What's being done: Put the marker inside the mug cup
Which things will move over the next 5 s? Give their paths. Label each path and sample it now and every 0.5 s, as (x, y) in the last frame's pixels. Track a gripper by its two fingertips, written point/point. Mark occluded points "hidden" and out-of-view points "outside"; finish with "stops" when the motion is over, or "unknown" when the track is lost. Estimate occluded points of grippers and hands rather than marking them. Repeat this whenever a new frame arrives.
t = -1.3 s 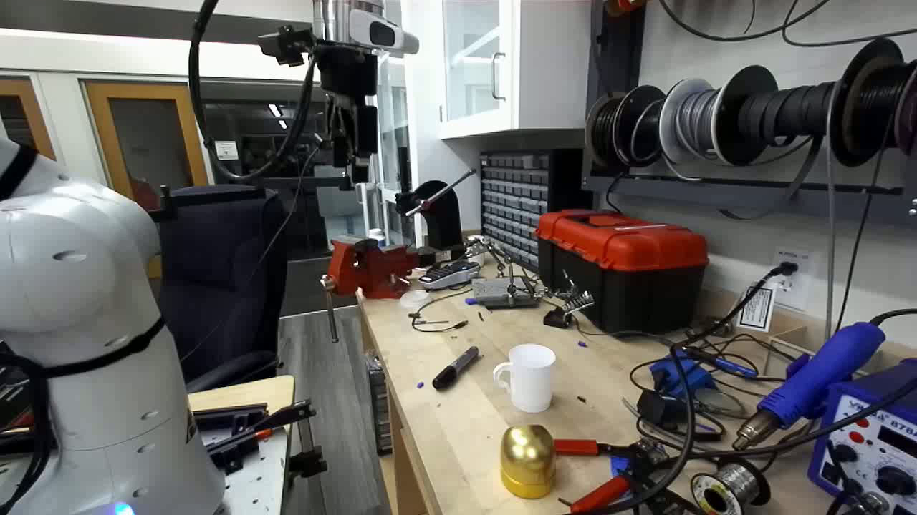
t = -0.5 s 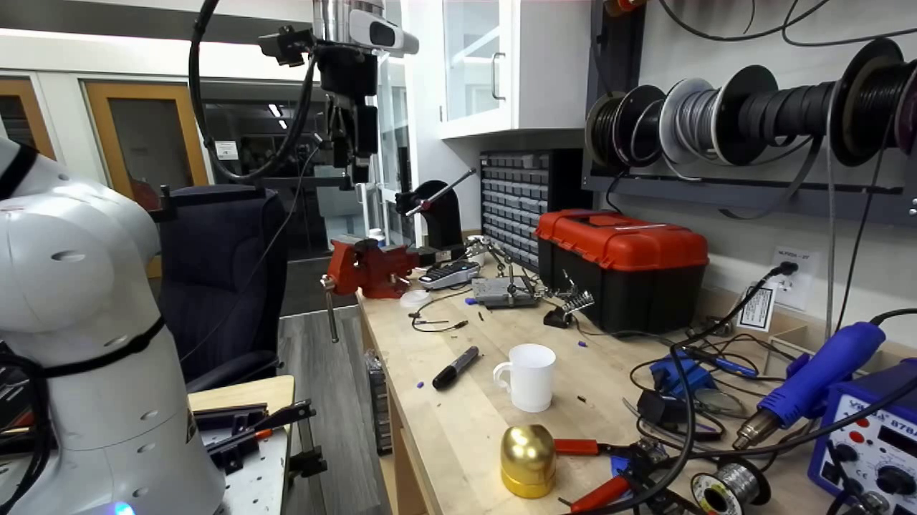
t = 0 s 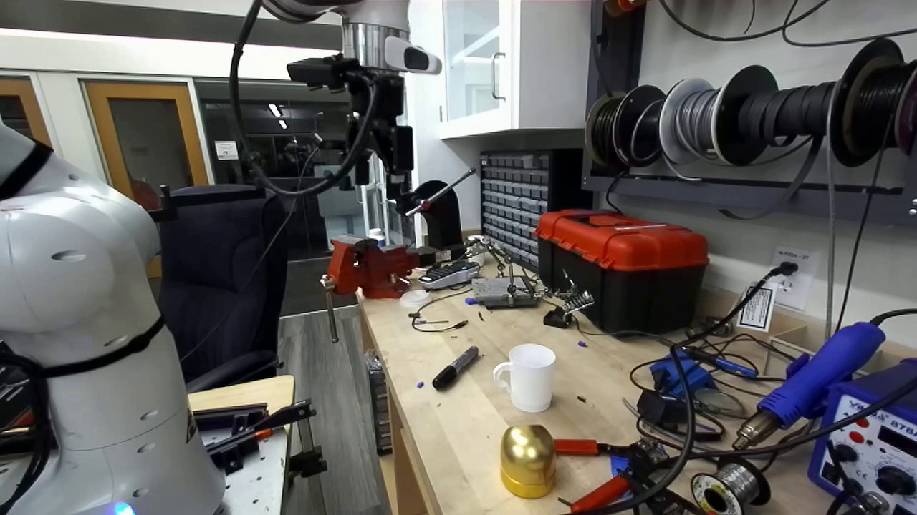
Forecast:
gripper: (394, 198)/(365, 185) (418, 224)/(377, 214) (420, 231)/(376, 221) (439, 237)/(396, 231) (436, 261)/(393, 256) (446, 286)/(403, 282) (449, 315)/(407, 310) (455, 325)/(413, 319) (465, 327)/(424, 321) (471, 342)/(430, 335) (475, 356)/(434, 347)

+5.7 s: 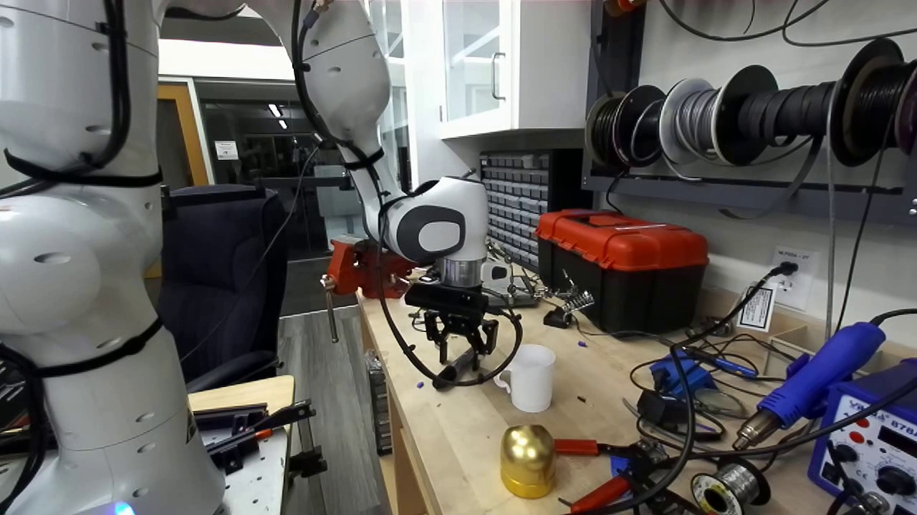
black marker: (456, 368) (460, 368) (476, 341) (505, 305) (540, 267) (562, 252) (573, 239) (556, 232) (537, 257) (526, 275) (526, 286)
gripper: (475, 367)/(444, 360) (470, 363)/(460, 360) (482, 344)/(472, 343) (509, 301)/(499, 301) (549, 265)/(537, 267) (582, 250)/(570, 253) (588, 231)/(575, 233) (572, 221)/(560, 223) (554, 248)/(543, 248) (542, 261)/(532, 261) (541, 279)/(531, 278)

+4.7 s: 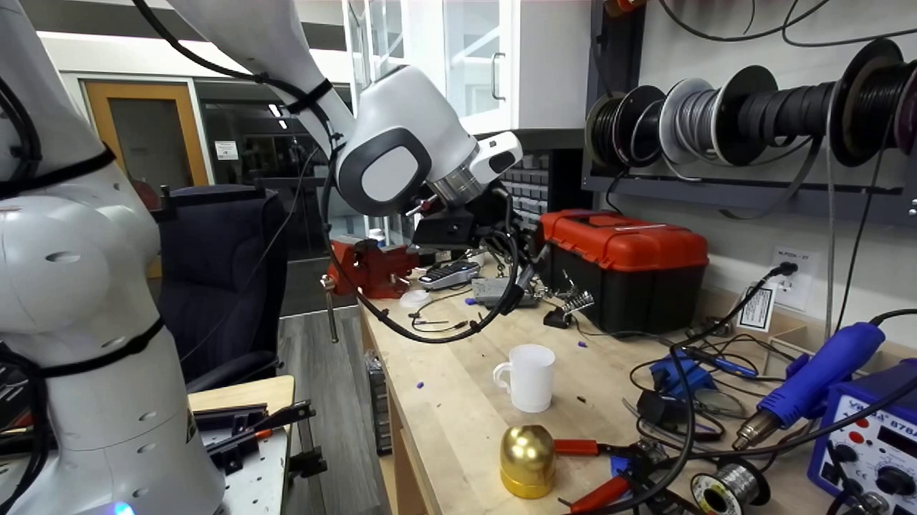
black marker: (524, 280) (528, 290) (532, 300) (534, 310) (543, 317) (554, 317) (558, 316) (556, 316) (555, 316) (549, 318) (545, 320)
gripper: (540, 268)/(530, 267) (542, 286)/(532, 285) (547, 291)/(537, 290) (551, 298)/(541, 297) (553, 309)/(543, 307) (575, 302)/(564, 301) (574, 299)/(563, 298) (572, 299)/(561, 298) (573, 301)/(562, 300) (569, 303)/(558, 301) (565, 306)/(555, 303)

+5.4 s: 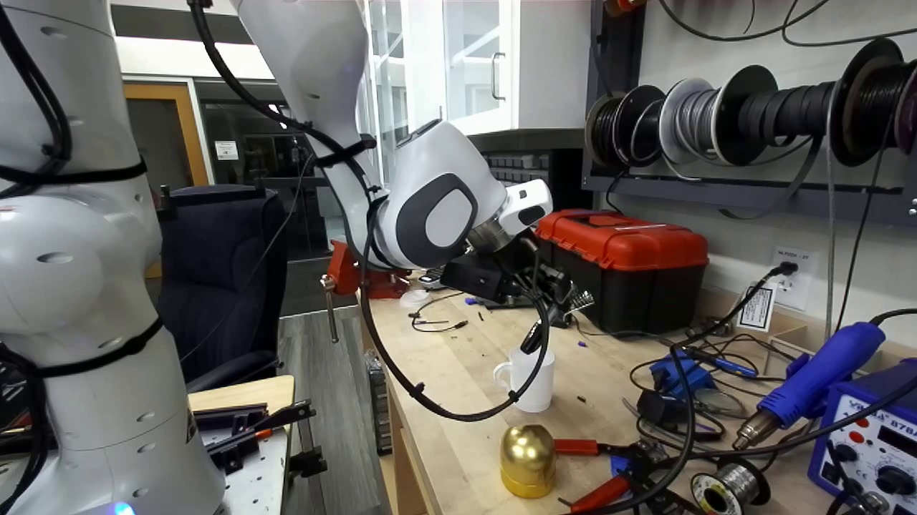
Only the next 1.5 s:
black marker: (543, 322) (543, 356) stops
gripper: (564, 307)/(554, 304) (563, 312)/(545, 306) (569, 308)/(533, 298) (568, 308)/(530, 296)

